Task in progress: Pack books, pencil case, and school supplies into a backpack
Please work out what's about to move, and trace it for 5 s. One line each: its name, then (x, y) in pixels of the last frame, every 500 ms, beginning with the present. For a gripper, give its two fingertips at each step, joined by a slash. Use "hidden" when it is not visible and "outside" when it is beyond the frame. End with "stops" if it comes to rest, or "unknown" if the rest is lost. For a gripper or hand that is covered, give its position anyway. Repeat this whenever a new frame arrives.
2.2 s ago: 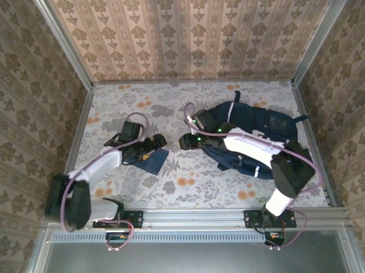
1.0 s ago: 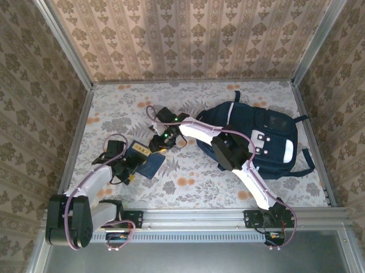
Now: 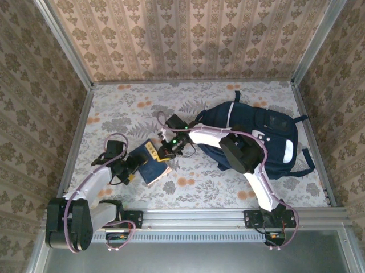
blue book with yellow label: (149, 162) (153, 154) (157, 148) (158, 143) (156, 128) (161, 123) (166, 121) (173, 115) (178, 110) stops
left gripper: (145, 161)/(132, 179) (151, 156)/(138, 172) (154, 153)/(143, 166) (150, 151)/(143, 158) (148, 137)/(143, 144) (152, 133)/(146, 143) (154, 133)/(147, 146) (159, 130)/(149, 147) (165, 126)/(157, 142) (173, 122)/(168, 132) (176, 121)/(172, 128)
right gripper: (157, 157)/(163, 160) (160, 152)/(167, 155) (163, 147)/(171, 152) (166, 144)/(176, 152) (169, 136)/(179, 146) (165, 123)/(178, 136) (172, 117)/(179, 125) (181, 113)/(186, 121) (187, 109)/(190, 117) (186, 109)/(190, 117) (186, 111)/(189, 120)

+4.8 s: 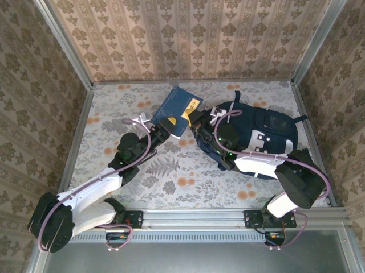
blue book with yellow label: (176, 112) (178, 112) (162, 115) (154, 129) (152, 131) (152, 132) (152, 133) (153, 133) (167, 140) hidden hidden
navy blue backpack: (248, 140) (248, 140) (248, 140) (248, 140) (248, 140) (240, 140) (231, 140) (221, 140) (218, 138) (216, 137) (216, 136)
left gripper: (176, 120)/(172, 129) (176, 121)/(173, 128) (160, 124)/(158, 129) (151, 134)/(149, 138) (148, 136)/(145, 140) (147, 136)/(145, 140) (148, 137)/(145, 141) (148, 137)/(145, 141) (164, 141)/(160, 146) (178, 143)/(175, 147) (190, 142)/(188, 146)
right gripper: (185, 111)/(189, 119) (187, 112)/(190, 120) (193, 118)/(194, 125) (214, 113)/(214, 120) (225, 106)/(227, 112) (223, 107)/(227, 112) (220, 110)/(224, 114) (216, 113)/(221, 117) (213, 111)/(218, 114) (211, 108)/(216, 112) (210, 107)/(215, 111)

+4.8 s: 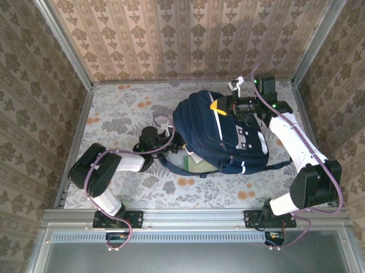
navy blue backpack: (216, 136) (216, 136) (216, 136) (214, 136) (213, 137) (211, 138) (210, 143) (211, 147) (212, 149) (215, 150) (209, 146)
left gripper: (186, 143)/(184, 147) (196, 140)/(194, 144) (206, 136)/(204, 142) (194, 135)/(193, 142) (182, 133)/(183, 142) (170, 132)/(169, 140) (160, 136)/(158, 141) (166, 134)/(162, 139) (180, 126)/(175, 132) (183, 138)/(176, 145) (198, 158)/(194, 163)
right gripper: (210, 107)/(216, 111) (210, 107)/(215, 111) (209, 106)/(214, 110) (210, 107)/(215, 111) (212, 107)/(216, 111) (211, 110)/(215, 114) (204, 121)/(208, 125) (213, 137)/(216, 143) (236, 154)/(238, 161) (241, 150)/(244, 156) (217, 118)/(219, 123)

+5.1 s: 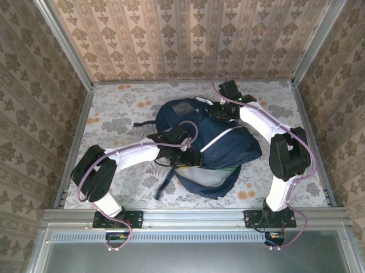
left gripper: (201, 162)/(199, 166) (191, 154)/(188, 159) (184, 157)/(181, 162) (189, 157)/(185, 161) (206, 141)/(202, 146) (212, 135)/(209, 140) (214, 138)/(211, 144) (215, 143)/(211, 148) (215, 143)/(211, 149) stops
right gripper: (210, 110)/(213, 115) (215, 126)/(218, 133) (216, 138)/(220, 148) (223, 148)/(227, 157) (240, 158)/(243, 164) (246, 164)/(249, 168) (246, 164)/(249, 168) (245, 164)/(248, 168) (244, 163)/(247, 168) stops

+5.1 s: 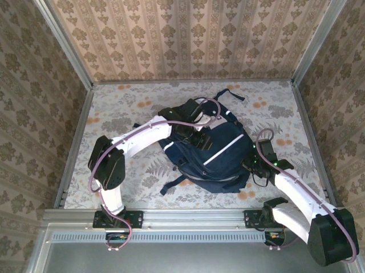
navy blue backpack: (206, 144) (206, 144) (205, 144) (205, 143) (205, 141) (199, 134) (194, 130) (193, 130) (193, 130) (194, 129) (194, 127)
left gripper: (212, 144)/(208, 150) (211, 143)/(206, 149) (209, 141)/(205, 147) (209, 143)/(206, 149) (204, 137)/(201, 142) (193, 122)/(190, 127) (184, 106)/(180, 113) (189, 102)/(185, 109) (198, 122)/(195, 128) (204, 124)/(201, 130) (208, 125)/(204, 130)
right gripper: (242, 163)/(245, 167) (241, 163)/(244, 167) (241, 163)/(244, 167) (240, 160)/(244, 165) (238, 148)/(241, 153) (218, 144)/(221, 150) (193, 164)/(197, 172) (224, 140)/(225, 153) (230, 143)/(233, 150) (228, 142)/(232, 148) (226, 138)/(229, 142)

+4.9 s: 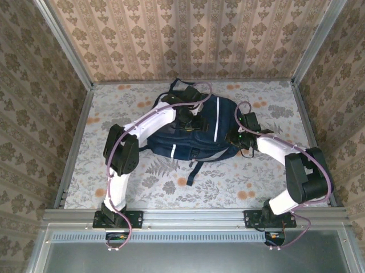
navy blue backpack: (194, 127) (194, 126) (194, 126) (194, 127) (195, 126) (195, 126) (192, 123) (187, 120) (184, 119) (180, 117) (179, 118)
left gripper: (208, 125)/(204, 130) (206, 126)/(203, 130) (199, 124)/(196, 130) (200, 121)/(197, 126) (216, 124)/(213, 129) (223, 123)/(220, 129) (217, 118)/(214, 123) (210, 112)/(207, 117) (207, 106)/(204, 111) (204, 101)/(201, 106) (204, 99)/(201, 104)
right gripper: (226, 138)/(229, 142) (225, 136)/(228, 141) (224, 134)/(228, 139) (226, 121)/(229, 126) (233, 120)/(236, 126) (235, 126)/(238, 131) (221, 143)/(224, 149) (208, 150)/(211, 156) (202, 146)/(205, 151) (197, 142)/(200, 146) (199, 139)/(202, 143)

